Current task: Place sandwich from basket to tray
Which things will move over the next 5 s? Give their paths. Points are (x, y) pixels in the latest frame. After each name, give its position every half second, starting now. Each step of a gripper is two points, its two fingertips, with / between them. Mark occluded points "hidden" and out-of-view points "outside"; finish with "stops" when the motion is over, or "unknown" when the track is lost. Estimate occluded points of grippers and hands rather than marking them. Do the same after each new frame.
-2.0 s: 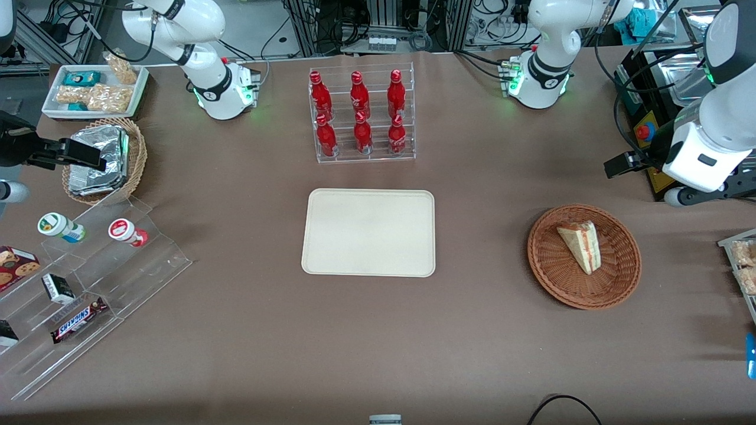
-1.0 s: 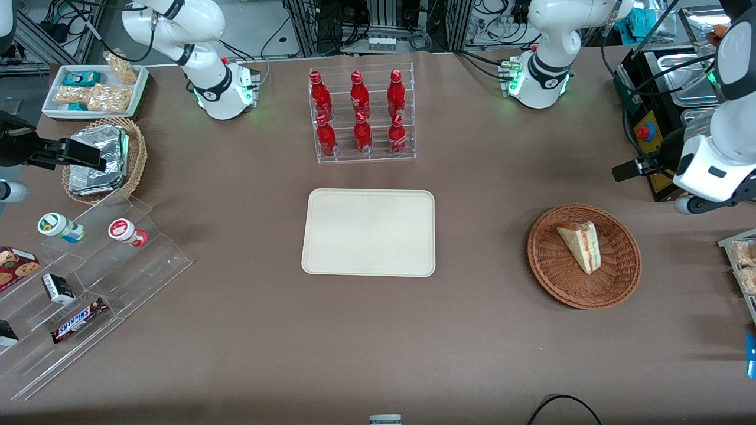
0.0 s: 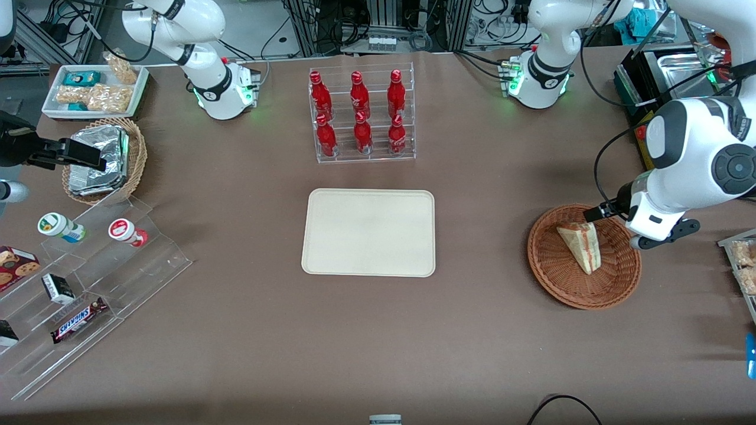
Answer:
triangular sandwich: (581, 246) (581, 246) (581, 246) (581, 246) (581, 246) (581, 246) (581, 246) (581, 247) (539, 229) (483, 230) (455, 234)
gripper: (588, 216)/(621, 203) (607, 169)/(646, 153) (586, 213)/(620, 200) (573, 239)/(604, 227) (572, 242)/(601, 230) (566, 238)/(592, 227) (575, 235)/(582, 232) (577, 236)/(583, 233) (535, 209)/(541, 207) (475, 205)/(482, 203) (444, 208)/(451, 207)

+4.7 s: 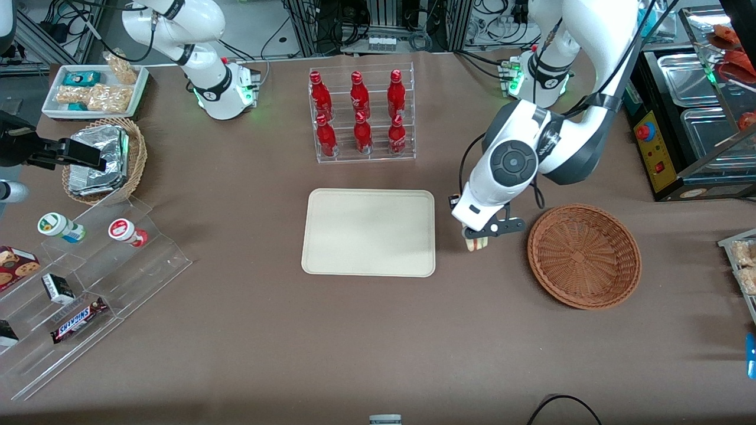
triangular sandwich: (475, 233) (437, 236) (401, 238) (383, 233) (377, 231) stops
gripper: (467, 207)/(474, 205) (426, 209)/(432, 208) (402, 217)/(409, 217) (382, 215)/(388, 215) (374, 215)/(381, 215) (366, 214)/(380, 214) (358, 213)/(388, 213) (364, 222)/(395, 220) (415, 235)/(452, 234) (540, 235)/(584, 230) (622, 216)/(664, 202)

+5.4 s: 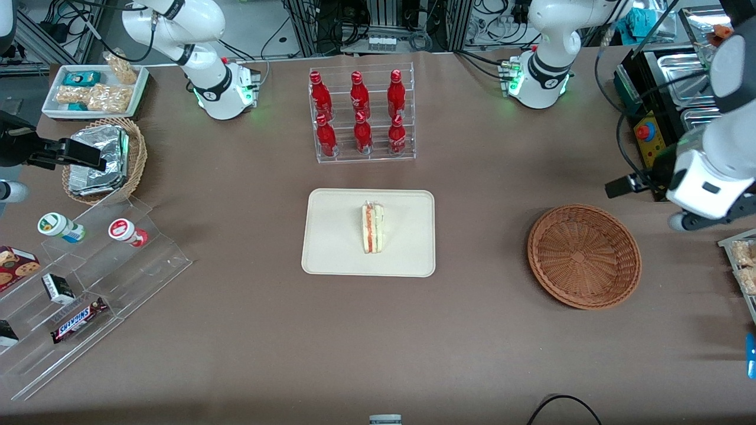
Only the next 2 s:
gripper: (610, 193)/(653, 180) (601, 182)/(644, 169) (602, 185)/(646, 173) (594, 175)/(638, 163) (596, 173)/(639, 161)

